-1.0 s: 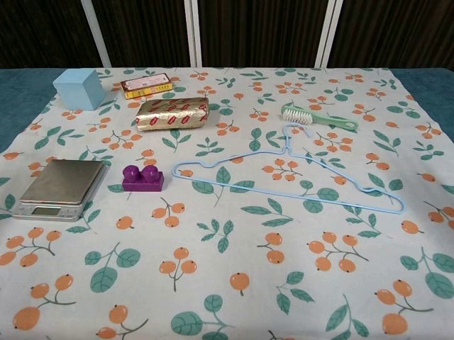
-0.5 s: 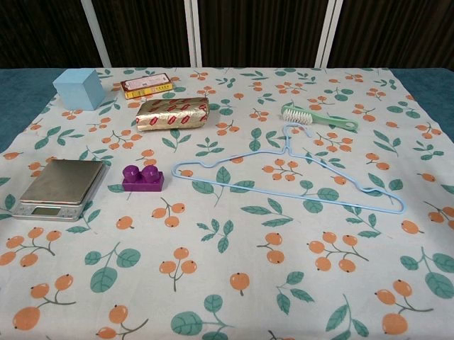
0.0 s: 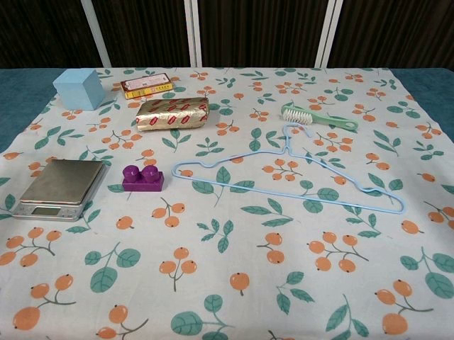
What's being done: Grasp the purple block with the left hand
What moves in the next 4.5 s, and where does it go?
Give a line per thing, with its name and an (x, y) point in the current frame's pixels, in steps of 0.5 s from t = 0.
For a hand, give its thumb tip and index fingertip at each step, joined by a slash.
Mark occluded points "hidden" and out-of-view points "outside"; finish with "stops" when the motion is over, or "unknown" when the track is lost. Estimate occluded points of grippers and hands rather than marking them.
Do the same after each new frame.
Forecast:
purple toy block: (143, 179) (143, 179) (143, 179) (143, 179) (143, 179) (142, 179) (129, 173) (100, 151) (70, 168) (58, 176)
left robot hand: outside (21, 132)/(67, 50) (75, 161)/(117, 91) (130, 195)/(162, 143) (144, 200)/(166, 164) (142, 197)/(157, 169) (132, 186)/(143, 164) (103, 165)/(114, 141) (71, 180)/(84, 158) (57, 184)/(82, 152)

